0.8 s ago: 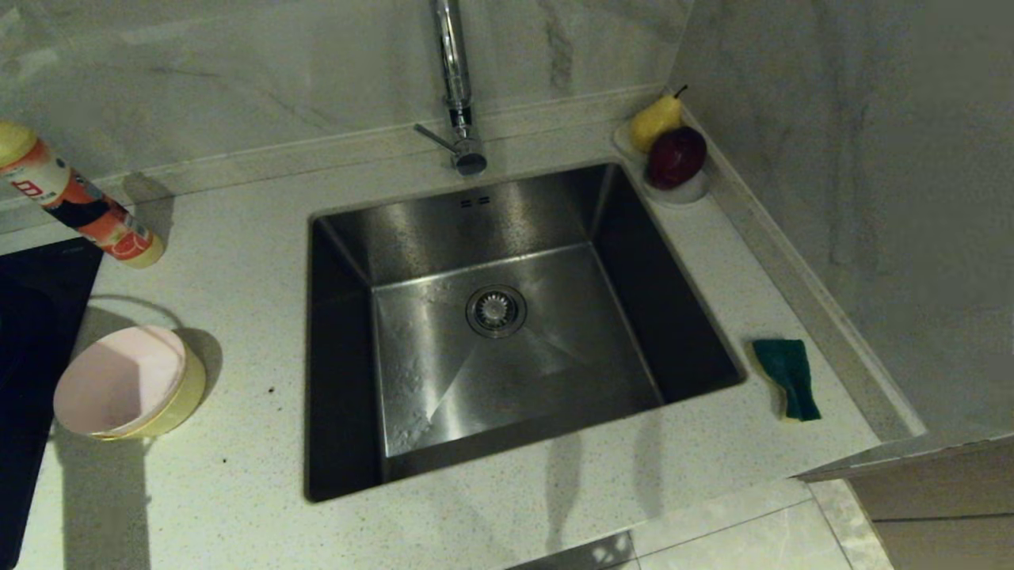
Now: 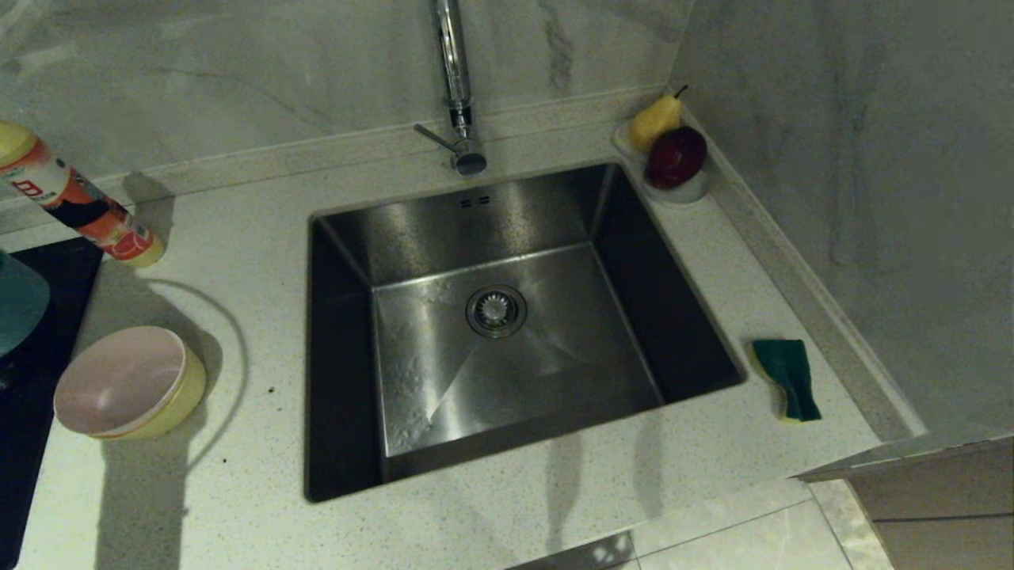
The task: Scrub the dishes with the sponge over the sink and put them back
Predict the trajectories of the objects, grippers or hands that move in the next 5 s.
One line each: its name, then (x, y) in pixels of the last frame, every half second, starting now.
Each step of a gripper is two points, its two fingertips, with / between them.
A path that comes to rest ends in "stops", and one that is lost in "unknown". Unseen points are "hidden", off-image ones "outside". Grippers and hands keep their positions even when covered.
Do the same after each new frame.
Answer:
teal bowl: (3, 304) (58, 294) (102, 299) (105, 317) (108, 321) (112, 331) (113, 342) (110, 352) (103, 376) (107, 388) (111, 393)
robot's left gripper: outside (7, 340)/(8, 338) (56, 341)/(58, 340) (57, 364)/(58, 363) (65, 351)/(66, 350) (65, 381)/(66, 380) (63, 383)/(64, 382) (54, 388)/(55, 387) (46, 418)/(47, 417) (48, 427)/(49, 426) (22, 441)/(75, 402)

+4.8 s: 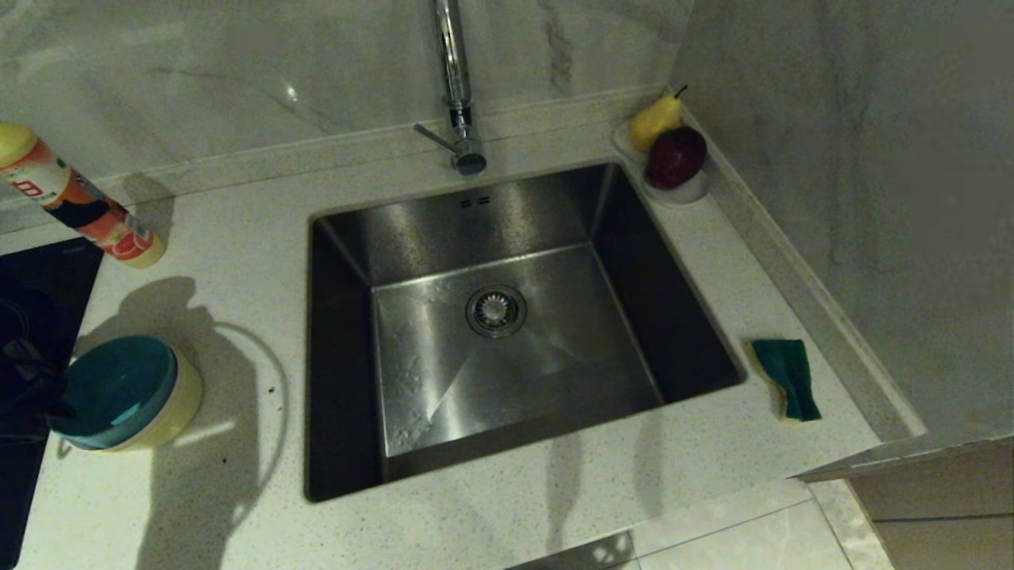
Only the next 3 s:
robot's left gripper: (35, 435)/(62, 415) (2, 413)/(77, 358) (57, 292)/(91, 277) (184, 221)/(185, 221) (50, 252)/(52, 252) outside outside

